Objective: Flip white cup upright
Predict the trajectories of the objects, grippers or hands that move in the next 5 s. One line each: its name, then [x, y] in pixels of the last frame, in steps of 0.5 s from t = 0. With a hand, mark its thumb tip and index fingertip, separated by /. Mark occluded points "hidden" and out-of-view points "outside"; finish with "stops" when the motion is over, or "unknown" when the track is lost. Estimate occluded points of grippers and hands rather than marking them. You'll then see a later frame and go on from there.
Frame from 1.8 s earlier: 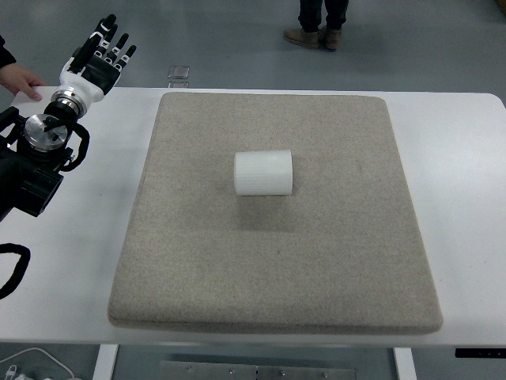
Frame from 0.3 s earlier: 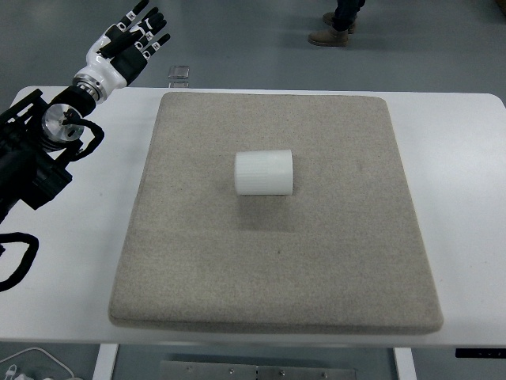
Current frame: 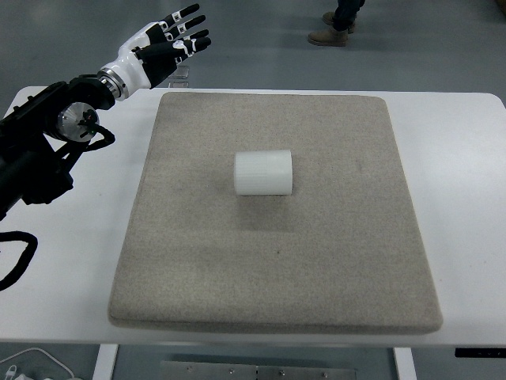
white cup: [263, 173] [263, 173] [263, 173] [263, 173] [263, 173] [263, 173] [263, 173] [263, 171] [267, 148] [271, 126] [274, 102]
black and white robot hand: [210, 41]/[198, 6] [253, 88]/[262, 30] [251, 139]/[277, 80] [254, 165]/[282, 111] [269, 182]/[297, 128] [274, 188]/[300, 135] [276, 192]/[301, 142] [279, 191]/[303, 147] [284, 162]/[302, 122] [289, 133]/[302, 97] [291, 100]/[298, 68]

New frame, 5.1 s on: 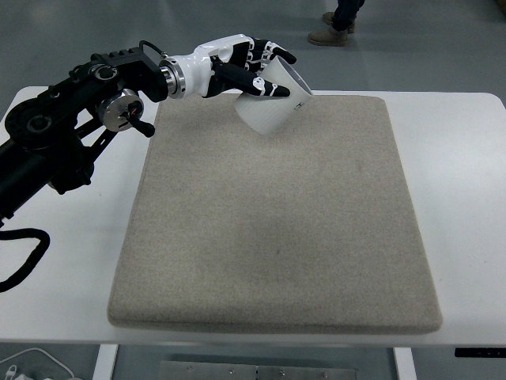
white cup: [273, 96] [257, 95] [239, 89] [229, 93] [225, 109] [221, 127] [216, 144] [224, 153] [225, 151] [216, 160] [212, 164]
black and white robot hand: [289, 93]/[295, 60] [263, 85]/[269, 57] [239, 75]/[244, 50] [224, 80]/[231, 52] [219, 101]/[229, 68] [217, 123]/[228, 86] [215, 145]/[226, 105] [226, 155]/[234, 116] [226, 152]/[226, 99] [227, 150]/[228, 91] [215, 123]/[215, 60]

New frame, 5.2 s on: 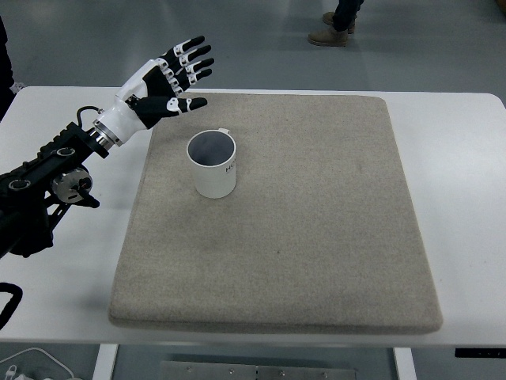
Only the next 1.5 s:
black and white robot hand: [206, 101]/[204, 38] [158, 40]/[132, 1] [145, 69]/[144, 33] [143, 75]/[146, 52]

